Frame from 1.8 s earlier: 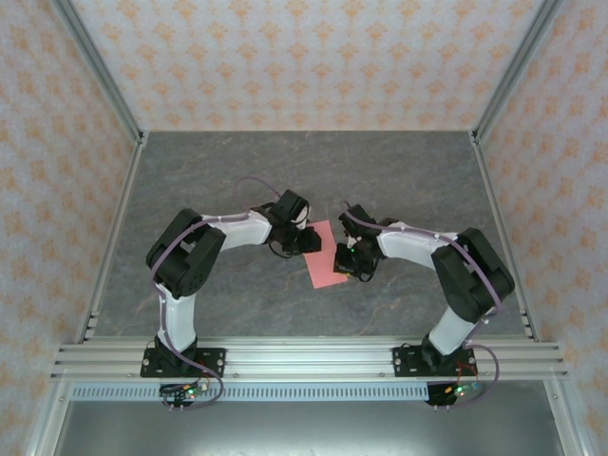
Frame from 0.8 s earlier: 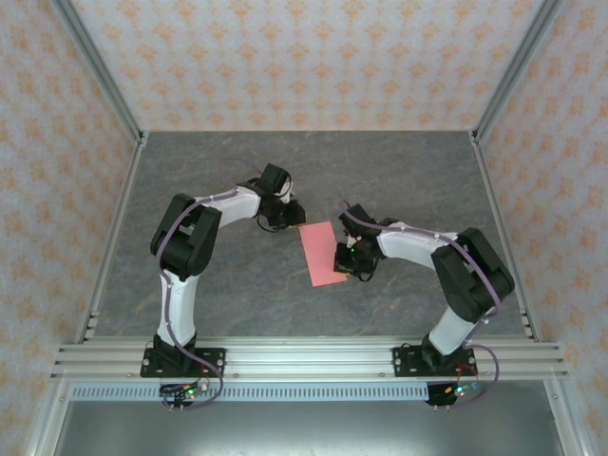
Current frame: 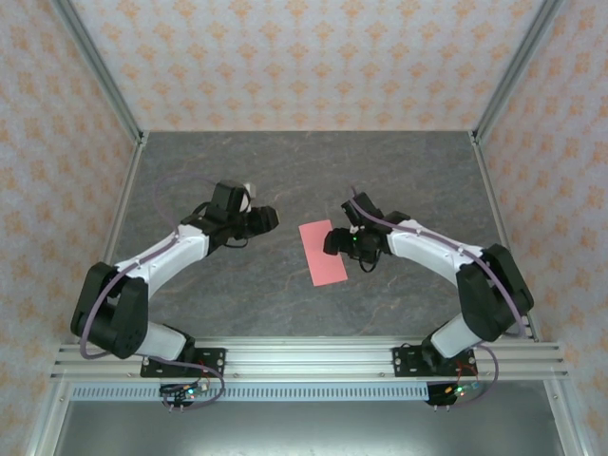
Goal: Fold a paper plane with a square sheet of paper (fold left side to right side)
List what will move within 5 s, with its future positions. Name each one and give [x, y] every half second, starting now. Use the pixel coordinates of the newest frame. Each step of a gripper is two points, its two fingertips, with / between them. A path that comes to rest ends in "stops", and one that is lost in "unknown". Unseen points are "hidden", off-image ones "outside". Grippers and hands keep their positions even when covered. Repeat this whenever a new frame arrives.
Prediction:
robot's left gripper: [263, 223]/[276, 219] [257, 230]/[271, 225] [256, 229]/[269, 225] [261, 231]/[275, 228] [258, 237]/[273, 236] [259, 237]/[274, 239] [270, 244]/[285, 249] [307, 264]/[324, 279] [323, 262]/[342, 277] [320, 261]/[330, 269] [324, 265]/[324, 265]
robot's right gripper: [330, 250]/[355, 255] [319, 269]/[351, 271] [308, 268]/[338, 272] [308, 244]/[335, 253] [317, 244]/[322, 246] [320, 227]/[320, 227] [319, 229]/[324, 231] [319, 229]/[325, 232] [319, 228]/[325, 232] [319, 228]/[325, 232] [322, 219]/[335, 228]

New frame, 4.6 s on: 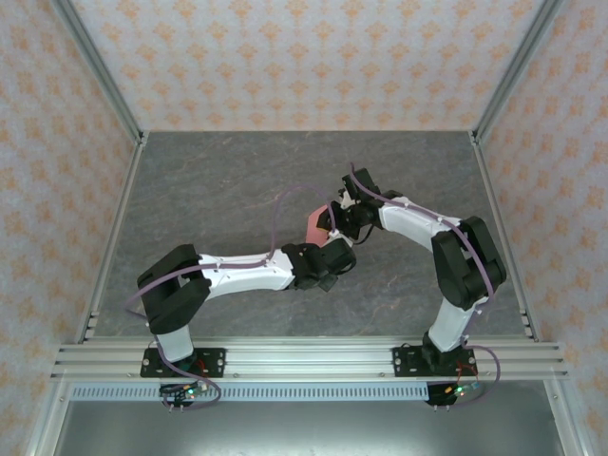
robot's left gripper: [322, 262]/[328, 267] [323, 266]/[323, 266] [317, 259]/[317, 259] [313, 258]/[314, 258] [310, 256]/[310, 256] [310, 253]/[310, 253] stops
robot's right gripper: [319, 228]/[325, 232] [326, 213]/[341, 222] [354, 222]/[361, 227] [335, 266]/[335, 266] [335, 272]/[335, 272] stops

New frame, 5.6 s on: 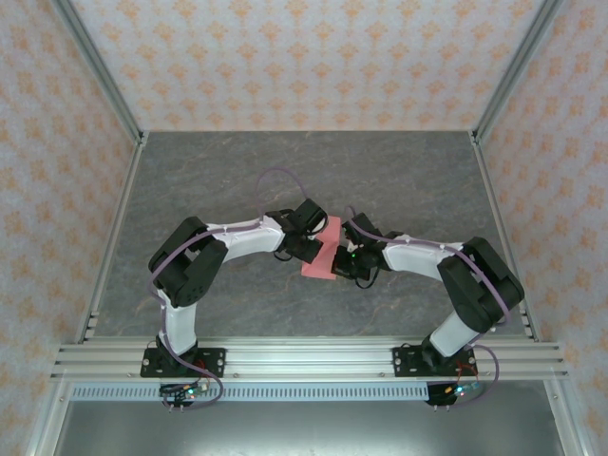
robot's left gripper: [308, 251]/[308, 251] [308, 251]/[309, 251] [308, 251]/[309, 251] [309, 252]/[309, 252] [309, 252]/[309, 252] [308, 252]/[310, 253] [305, 238]/[311, 242] [310, 259]/[316, 261] [308, 266]/[314, 268] [305, 269]/[310, 271] [306, 270]/[309, 271]
robot's right gripper: [335, 273]/[335, 273] [334, 259]/[334, 259] [324, 246]/[324, 246] [321, 244]/[321, 244] [324, 250]/[324, 250] [325, 251]/[325, 251] [325, 251]/[325, 251] [325, 251]/[325, 251] [325, 251]/[325, 252] [325, 251]/[325, 252] [324, 241]/[326, 242]

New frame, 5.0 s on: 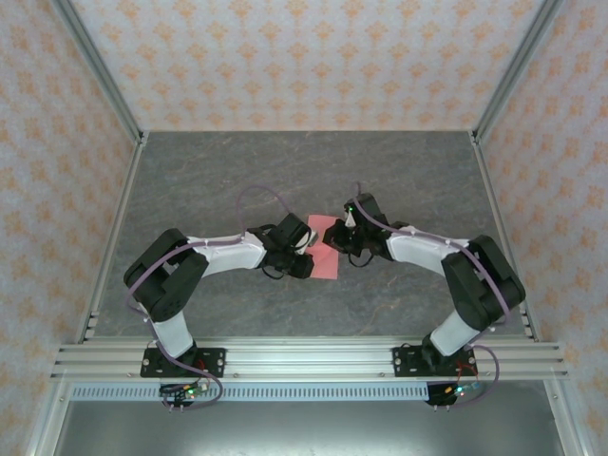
robot's right gripper: [324, 241]/[326, 242] [316, 251]/[317, 251] [316, 255]/[317, 255] [319, 255]/[320, 255] [325, 255]/[325, 255] stops

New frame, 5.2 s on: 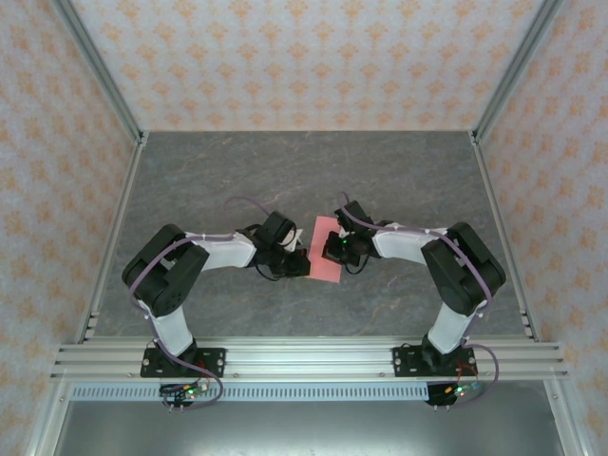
robot's right gripper: [326, 256]/[326, 256] [319, 258]/[320, 258] [316, 264]/[316, 264] [315, 265]/[315, 265] [319, 266]/[319, 266] [323, 265]/[323, 265] [329, 262]/[329, 262] [334, 260]/[334, 260] [344, 250]/[345, 250] [330, 256]/[331, 256] [339, 253]/[339, 253]

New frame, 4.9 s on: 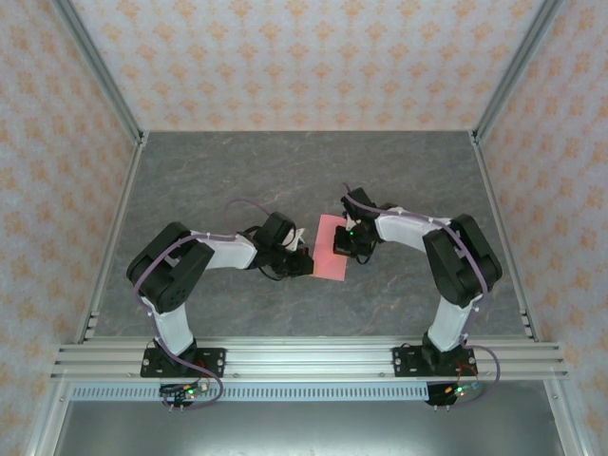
robot's left gripper: [313, 273]/[313, 273] [313, 273]/[313, 273] [313, 272]/[313, 272] [312, 272]/[312, 272] [321, 261]/[321, 261] [324, 267]/[325, 267] [317, 271]/[317, 271] [308, 274]/[309, 274] [295, 273]/[297, 273] [300, 245]/[311, 242] [291, 236]/[305, 233]
robot's right gripper: [338, 253]/[339, 253] [345, 249]/[346, 250] [351, 239]/[352, 239] [336, 253]/[336, 253] [337, 254]/[337, 254] [337, 254]/[337, 254] [337, 254]/[338, 254] [337, 254]/[338, 254] [336, 246]/[341, 248] [337, 234]/[358, 239] [323, 238]/[339, 246]

